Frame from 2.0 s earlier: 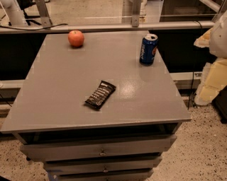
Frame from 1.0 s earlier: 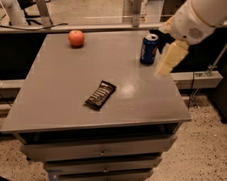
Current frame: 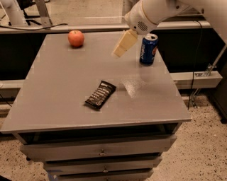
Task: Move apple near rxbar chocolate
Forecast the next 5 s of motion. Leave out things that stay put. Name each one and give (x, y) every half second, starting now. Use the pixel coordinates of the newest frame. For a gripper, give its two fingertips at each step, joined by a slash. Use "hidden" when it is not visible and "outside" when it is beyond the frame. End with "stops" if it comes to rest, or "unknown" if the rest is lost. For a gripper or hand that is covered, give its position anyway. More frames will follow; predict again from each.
red apple: (76, 39) (76, 39) (76, 39) (76, 39) (76, 39) (76, 39) (76, 39) (78, 36) (80, 31) (80, 27) (77, 33)
white gripper with yellow fingers: (114, 55)/(124, 17) (101, 51)/(113, 17) (89, 46)/(102, 16) (77, 43)/(92, 17) (68, 45)/(83, 21) (67, 48)/(80, 26) (69, 49)/(78, 31) (73, 45)/(77, 32) (76, 40)/(79, 27) (76, 38)/(80, 23) (73, 45)/(77, 29)

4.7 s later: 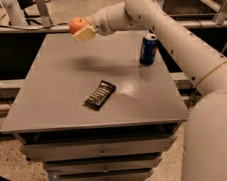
red apple: (79, 27) (76, 36) (73, 38) (73, 43) (83, 51) (99, 59) (112, 63) (122, 67) (124, 73) (123, 78) (121, 80)
white gripper with yellow fingers: (75, 39)/(79, 23) (72, 48)/(77, 32) (69, 49)/(73, 34) (70, 54)/(74, 38) (80, 62)/(84, 45) (96, 70)/(99, 52) (109, 74)/(112, 56) (118, 79)/(122, 61) (120, 85)/(124, 66) (119, 90)/(123, 71) (117, 92)/(121, 73)

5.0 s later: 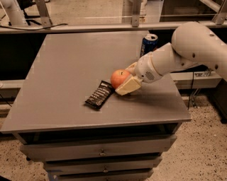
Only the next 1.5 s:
white gripper with yellow fingers: (117, 92)/(121, 73) (117, 97)/(123, 71) (121, 100)/(129, 66) (125, 100)/(135, 62)

